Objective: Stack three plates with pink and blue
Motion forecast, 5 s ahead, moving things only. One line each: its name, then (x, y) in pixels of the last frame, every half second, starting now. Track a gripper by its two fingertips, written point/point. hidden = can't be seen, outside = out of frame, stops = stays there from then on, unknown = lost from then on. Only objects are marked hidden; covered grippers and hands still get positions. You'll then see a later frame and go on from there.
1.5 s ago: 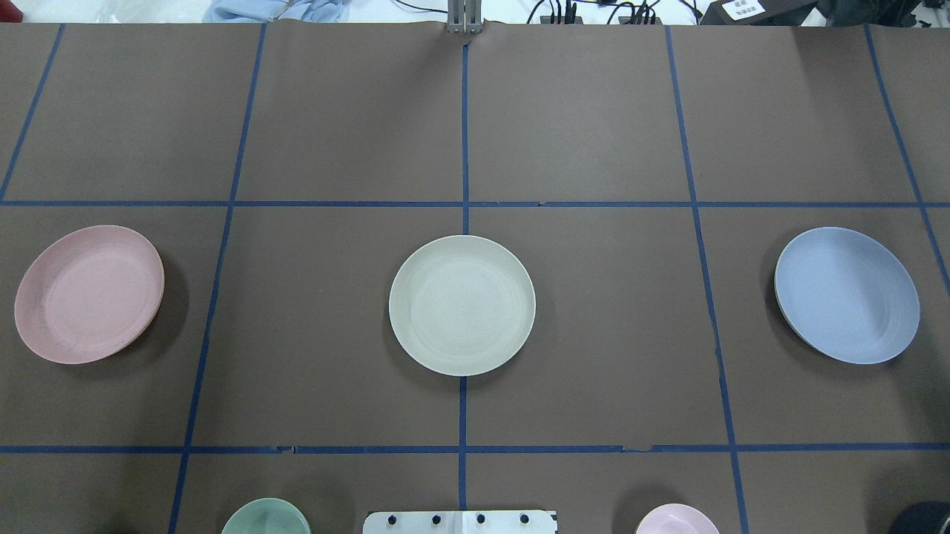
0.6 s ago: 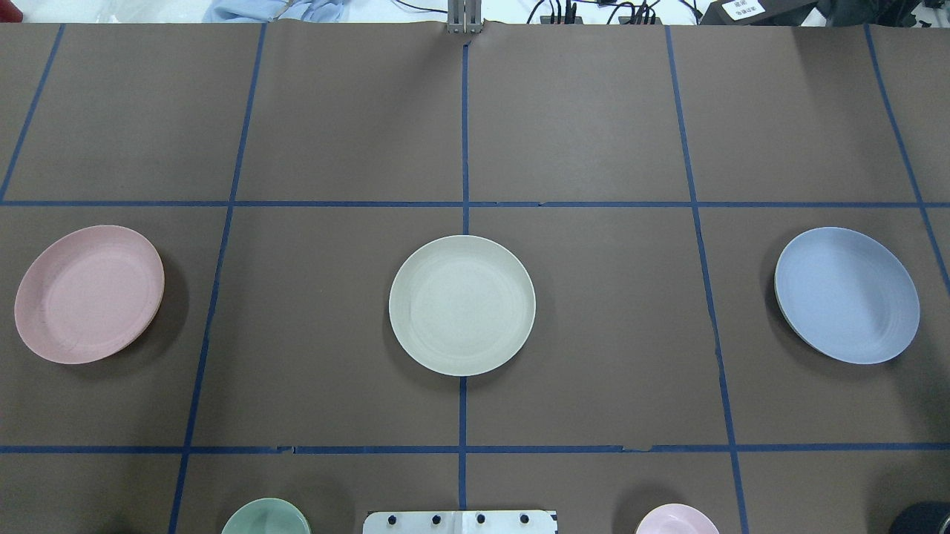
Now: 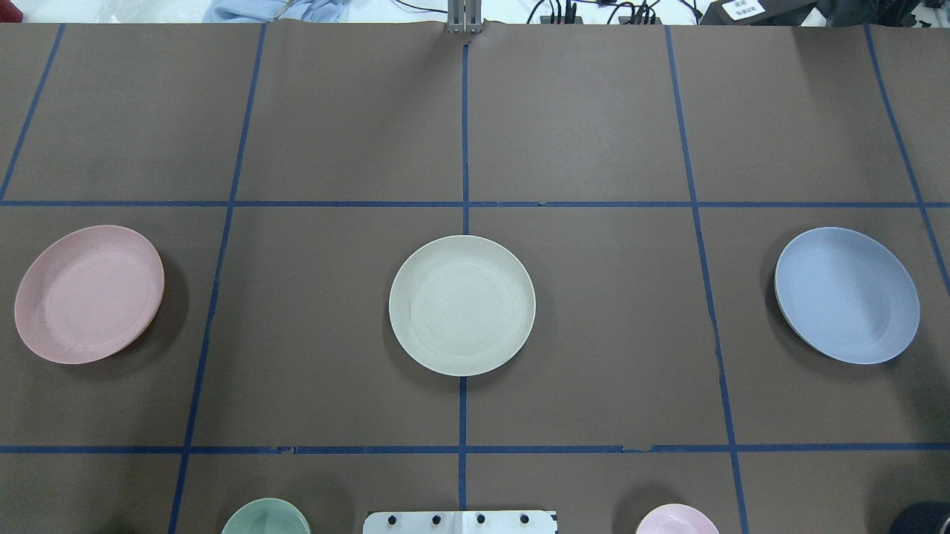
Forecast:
pink plate: (89, 294) (89, 294) (89, 294) (89, 294) (89, 294) (89, 294) (91, 294) (104, 295) (150, 269) (265, 242) (385, 265)
robot's left gripper: outside outside outside/(7, 260) outside/(24, 273) (7, 261)/(39, 278) (22, 263)/(50, 279) (32, 267)/(55, 280) (48, 277)/(51, 278) (87, 256)/(89, 256) (195, 239)/(197, 238) (323, 277)/(326, 276)

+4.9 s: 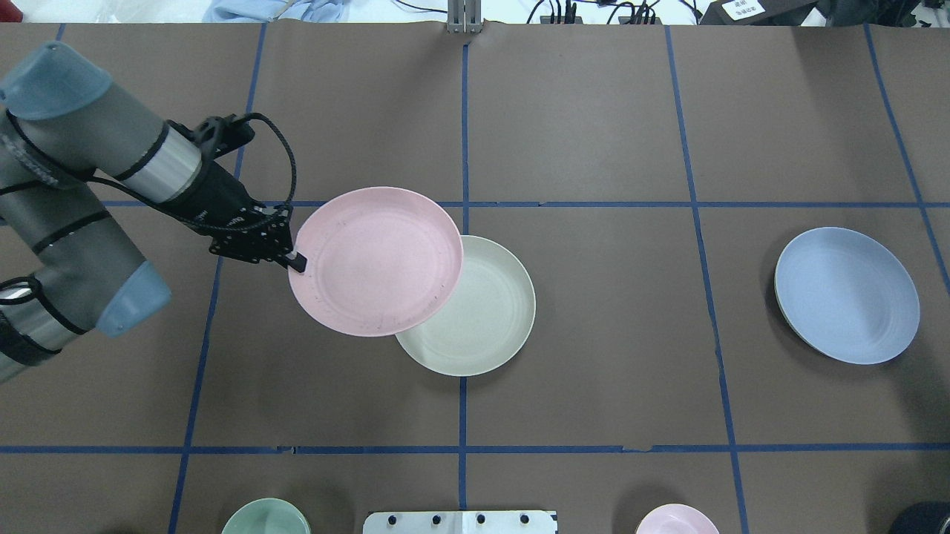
pink plate: (376, 261) (409, 274) (443, 287) (462, 294) (466, 296) stops
robot's left gripper: (299, 266)/(301, 266) (363, 286)/(365, 286) (388, 290)/(390, 289) (391, 289)/(394, 289) (396, 296)/(399, 295) (396, 297)/(403, 296) (384, 290)/(404, 287) (346, 258)/(365, 254) (310, 250)/(330, 246) (303, 249)/(324, 244) (302, 249)/(324, 244)
robot's right gripper: outside outside outside outside outside outside outside (938, 255)/outside (913, 261)/outside (899, 271)/(943, 270) (886, 280)/(928, 278)

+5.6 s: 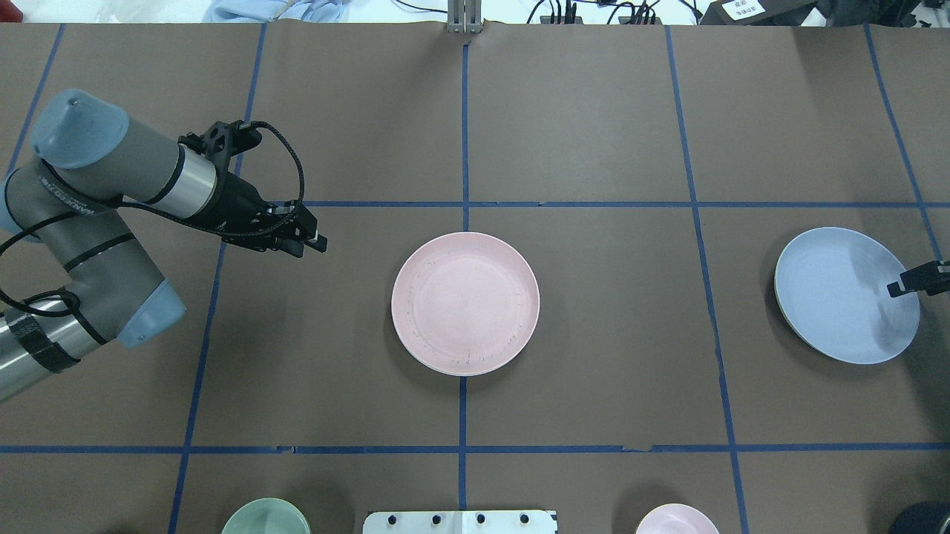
blue plate: (846, 295) (846, 295) (837, 288) (811, 268) (760, 231) (588, 226) (510, 262) (483, 294) (472, 296) (466, 301) (466, 303)
robot's left gripper: (302, 250)/(323, 245) (302, 249)/(323, 244) (302, 249)/(324, 244) (302, 249)/(324, 243) (291, 243)/(312, 238) (256, 234)/(277, 229) (235, 228)/(256, 224) stops
robot's right gripper: (884, 285)/(919, 283) (887, 286)/(906, 284) (890, 284)/(897, 283) (877, 267)/(879, 267) (795, 220)/(798, 220) (637, 224)/(640, 225) (563, 281)/(565, 282) (549, 305)/(552, 306) (532, 306)/(535, 307) (530, 305)/(534, 307) (509, 291)/(554, 307)

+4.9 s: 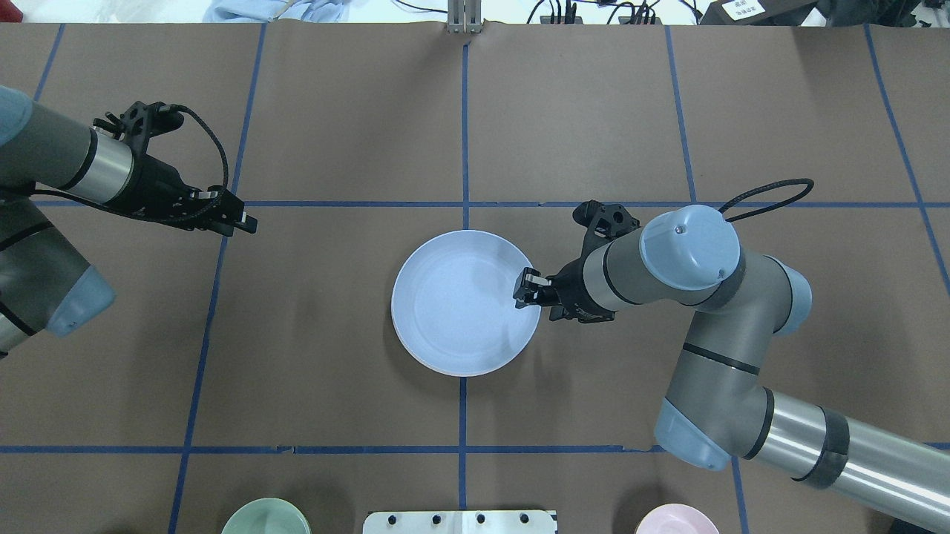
robot's left gripper: (233, 229)/(254, 226) (208, 221)/(228, 220) (89, 189)/(110, 196) outside outside outside outside outside outside outside outside
robot's right gripper: (513, 297)/(546, 308) (540, 265)/(591, 284) (651, 237)/(702, 246) (814, 227)/(865, 222) (939, 207)/outside outside outside outside outside stops

